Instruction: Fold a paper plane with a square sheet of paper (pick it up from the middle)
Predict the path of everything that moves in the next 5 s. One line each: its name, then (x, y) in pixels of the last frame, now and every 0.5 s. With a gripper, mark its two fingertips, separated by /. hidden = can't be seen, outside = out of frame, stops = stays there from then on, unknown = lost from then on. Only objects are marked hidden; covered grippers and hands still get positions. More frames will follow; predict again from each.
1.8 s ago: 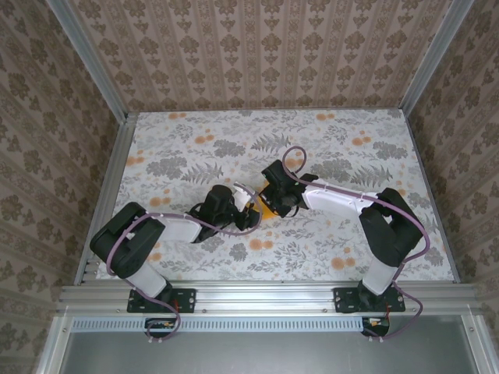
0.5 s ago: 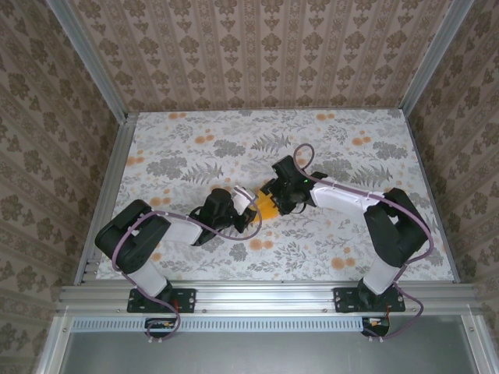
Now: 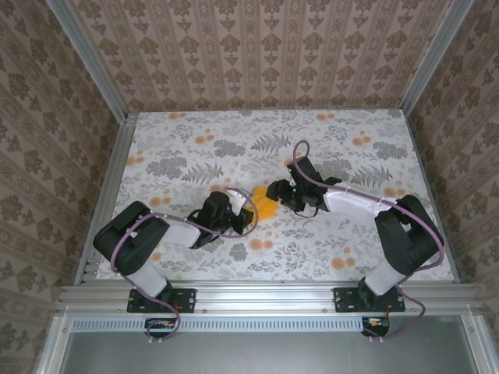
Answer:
robot's right gripper: (269, 195)/(281, 202) (263, 203)/(271, 207) (260, 201)/(267, 205) (258, 201)/(268, 207) (257, 200)/(268, 206) (256, 199)/(268, 206) (257, 198)/(269, 204) (253, 194)/(264, 199) (249, 196)/(261, 200) (249, 198)/(260, 202) (250, 200)/(261, 203)

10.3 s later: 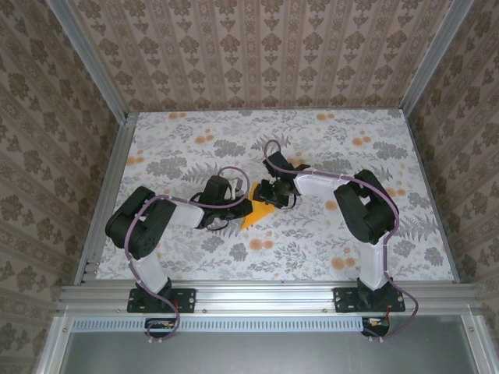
robot's right gripper: (258, 200)/(268, 203) (259, 201)/(269, 204) (261, 201)/(270, 204) (262, 201)/(270, 204) (262, 201)/(271, 204) (263, 201)/(272, 204) (263, 201)/(272, 204) (262, 201)/(272, 204) (262, 200)/(272, 203) (259, 195)/(260, 196) (256, 205)/(256, 205)

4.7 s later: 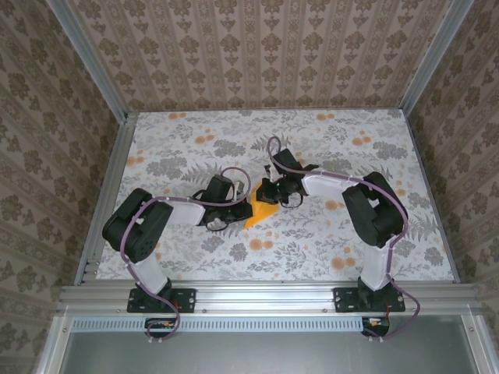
robot's left gripper: (252, 213)/(252, 213) (251, 213)/(251, 213) (248, 206)/(249, 206) (249, 210)/(250, 209) (249, 217)/(249, 216) (247, 216)/(248, 216) (246, 220)/(247, 219) (242, 222)/(244, 221) (240, 219)/(243, 219) (243, 224)/(246, 224) (241, 224)/(245, 223)
robot's right gripper: (257, 200)/(257, 200) (257, 207)/(257, 207) (257, 207)/(257, 207) (253, 209)/(253, 209) stops

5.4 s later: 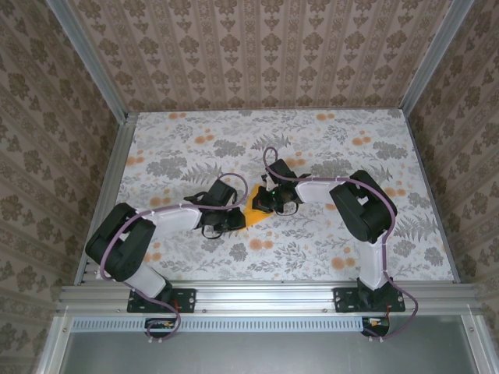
robot's left gripper: (239, 225)/(243, 224) (240, 221)/(243, 220) (248, 220)/(250, 220) (246, 221)/(248, 221) (243, 220)/(243, 220) (243, 220)/(243, 220) (245, 211)/(247, 210) stops
robot's right gripper: (253, 209)/(253, 209) (253, 209)/(253, 209) (253, 209)/(253, 209) (253, 209)/(253, 209) (253, 208)/(253, 208) (254, 204)/(254, 204) (254, 205)/(254, 205) (256, 203)/(257, 203) (268, 189)/(268, 189) (268, 179)/(268, 179) (258, 200)/(258, 200)

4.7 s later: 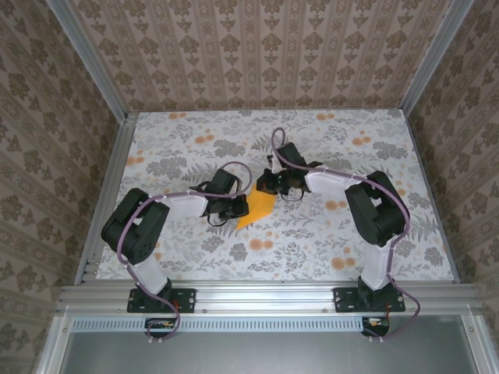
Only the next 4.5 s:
orange folded paper: (257, 204) (257, 204) (257, 204) (258, 205) (260, 208) (264, 213) stops
robot's left gripper: (246, 212)/(246, 212) (246, 212)/(246, 212) (246, 212)/(246, 212) (247, 213)/(248, 213) (247, 216)/(249, 215) (256, 221)/(259, 221) (255, 225)/(255, 225) (248, 225)/(249, 225) (250, 220)/(251, 219) (246, 224)/(247, 224)
robot's right gripper: (257, 188)/(258, 188) (263, 195)/(263, 195) (273, 182)/(273, 182) (258, 201)/(258, 201) (263, 202)/(263, 202) (269, 208)/(269, 208) stops

